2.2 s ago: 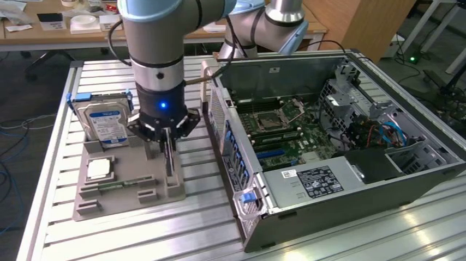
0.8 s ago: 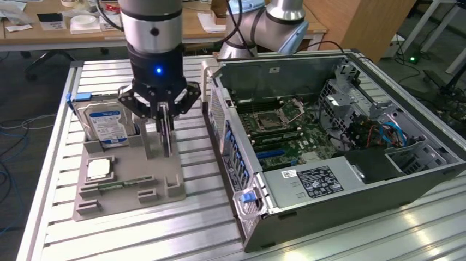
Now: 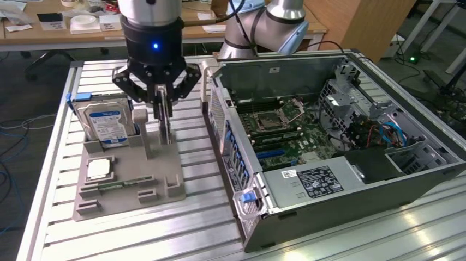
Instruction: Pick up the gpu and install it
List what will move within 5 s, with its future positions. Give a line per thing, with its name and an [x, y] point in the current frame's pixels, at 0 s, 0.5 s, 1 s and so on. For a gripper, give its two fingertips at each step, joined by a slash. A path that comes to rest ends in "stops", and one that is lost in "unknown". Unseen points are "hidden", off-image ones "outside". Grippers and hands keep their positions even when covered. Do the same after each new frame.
graphics card: [163, 115] [161, 105] [160, 94] [159, 87] [159, 83] [164, 82] [173, 81] [183, 80] [192, 79] [201, 79] [208, 79]
gripper: [168, 115]/[157, 116] [167, 105]/[156, 106] [166, 95]/[154, 96] [165, 86]/[153, 87] [165, 84]/[153, 85] [168, 84]/[156, 85] [178, 83]/[166, 84] [187, 82]/[176, 83] [195, 82]/[184, 82] [202, 81]/[191, 82] [208, 81]/[198, 81]

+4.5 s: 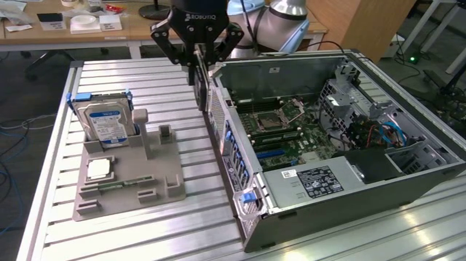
graphics card: [201, 79] [208, 79] [216, 79] [223, 79] [231, 78] [238, 78] [246, 78] [254, 77] [262, 77] [270, 77] [278, 76]
gripper: [202, 81]/[191, 82] [208, 81]/[198, 81] [216, 80]/[205, 81] [222, 80]/[212, 80] [229, 79]/[219, 80] [236, 79]/[226, 79] [243, 78]/[233, 79] [250, 78]/[240, 78] [257, 77]/[248, 77] [265, 76]/[255, 77] [272, 76]/[263, 76]

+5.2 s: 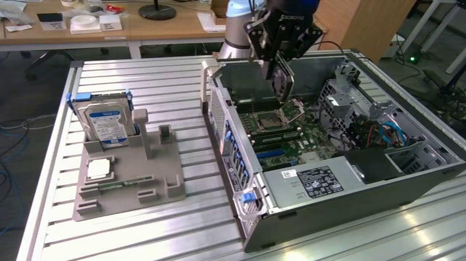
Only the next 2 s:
graphics card: [282, 76] [290, 76] [297, 75] [305, 76] [312, 76]
gripper: [275, 76]/[266, 76] [282, 75]/[274, 75] [290, 75]/[281, 75] [297, 74]/[289, 74] [304, 73]/[296, 74]

